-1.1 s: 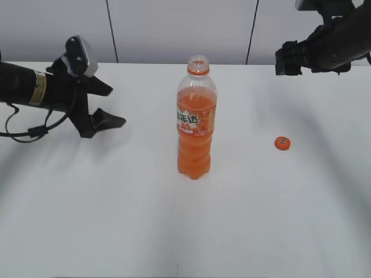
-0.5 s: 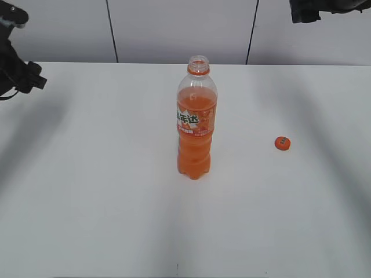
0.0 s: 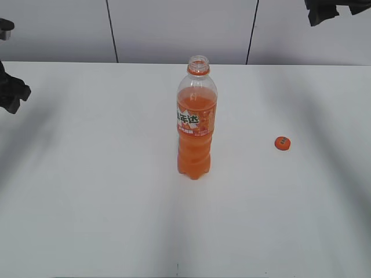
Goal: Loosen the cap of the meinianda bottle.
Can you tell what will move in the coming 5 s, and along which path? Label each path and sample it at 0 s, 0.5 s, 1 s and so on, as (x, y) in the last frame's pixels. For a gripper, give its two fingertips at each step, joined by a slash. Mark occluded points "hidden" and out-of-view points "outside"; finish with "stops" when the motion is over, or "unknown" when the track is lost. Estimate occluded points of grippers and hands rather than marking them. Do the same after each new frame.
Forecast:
robot's left gripper: outside/(13, 100) outside/(11, 67) outside outside outside outside outside outside stops
robot's right gripper: (314, 24)/(348, 14) (325, 42)/(361, 35) (356, 6)/outside outside outside outside outside outside outside stops

